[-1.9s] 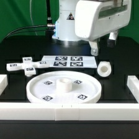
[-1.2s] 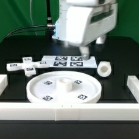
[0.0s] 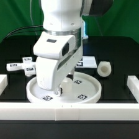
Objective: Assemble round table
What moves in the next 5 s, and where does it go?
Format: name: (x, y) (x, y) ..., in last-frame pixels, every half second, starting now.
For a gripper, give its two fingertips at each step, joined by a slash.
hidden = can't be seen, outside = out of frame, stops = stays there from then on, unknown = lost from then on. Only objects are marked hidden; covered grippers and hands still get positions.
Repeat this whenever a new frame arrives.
white round tabletop: (64, 89) (65, 88) (66, 88) (81, 90) (92, 90) (96, 90) stops
gripper: (59, 94)/(69, 81) (61, 91)/(67, 84) (62, 91)/(68, 84) (80, 93)/(84, 85) (92, 94)/(94, 86) (94, 94)/(97, 86) (92, 94)/(97, 82) (86, 68)/(97, 61) (85, 66)/(99, 60) (85, 64)/(107, 62) (89, 64)/(112, 63)

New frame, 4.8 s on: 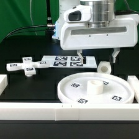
white cylindrical table leg: (104, 69) (104, 69) (104, 69) (104, 69) (104, 69) hidden hidden hidden hidden (108, 52) (106, 54)
gripper: (86, 64)/(110, 62) (92, 65)/(114, 65) (91, 63)/(113, 63) (93, 61)/(115, 62) (93, 65)/(115, 66) (94, 71)/(115, 72) (98, 72)/(111, 72) (98, 62)/(112, 61) (101, 54)/(115, 53) (101, 53)/(116, 50) (100, 56)/(116, 53)

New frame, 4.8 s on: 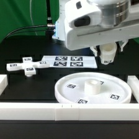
white cylindrical table leg: (108, 53) (103, 56) (98, 60) (97, 63) (97, 64) (95, 64) (94, 65) (94, 69) stops
gripper: (101, 55)/(117, 51) (97, 53)/(113, 50) (91, 56)/(107, 54) (90, 57)/(106, 55) (91, 59)/(106, 57) (87, 59)/(102, 57) (88, 60)/(103, 58) (88, 65)/(102, 62) (84, 65)/(105, 62) (83, 60)/(106, 57) (84, 61)/(107, 58)

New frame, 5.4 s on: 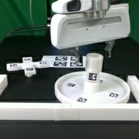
white round tabletop: (92, 88) (92, 88) (92, 88) (93, 88) (94, 89) (95, 89) (96, 90) stops
white cylindrical table leg: (94, 69) (94, 69) (94, 69) (95, 69) (94, 69) (94, 70) (98, 71) (99, 71) (96, 71) stops
gripper: (82, 63)/(104, 58) (85, 63)/(106, 59) (91, 64)/(104, 61) (91, 64)/(104, 61) (85, 64)/(101, 62) (85, 64)/(101, 63) (88, 65)/(99, 67) (92, 65)/(98, 68) (87, 64)/(103, 67) (84, 65)/(107, 66) (84, 67)/(110, 64)

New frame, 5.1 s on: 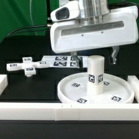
gripper: (83, 67)/(110, 64) (84, 69)/(105, 63) (85, 70)/(102, 62) (94, 73)/(100, 64) (99, 73)/(98, 64) (98, 72)/(95, 66) (97, 72)/(95, 66) (94, 72)/(99, 66) (90, 71)/(102, 67) (88, 70)/(104, 68) (87, 69)/(103, 69)

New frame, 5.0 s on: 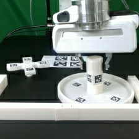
gripper: (87, 69)/(103, 69) (90, 68)/(102, 71) (92, 67)/(102, 71) (90, 67)/(109, 72) (86, 69)/(111, 70) (84, 71)/(109, 68) (89, 72)/(110, 66) (92, 73)/(105, 65) (101, 75)/(101, 66) (103, 76)/(95, 66) (106, 76)/(92, 67)

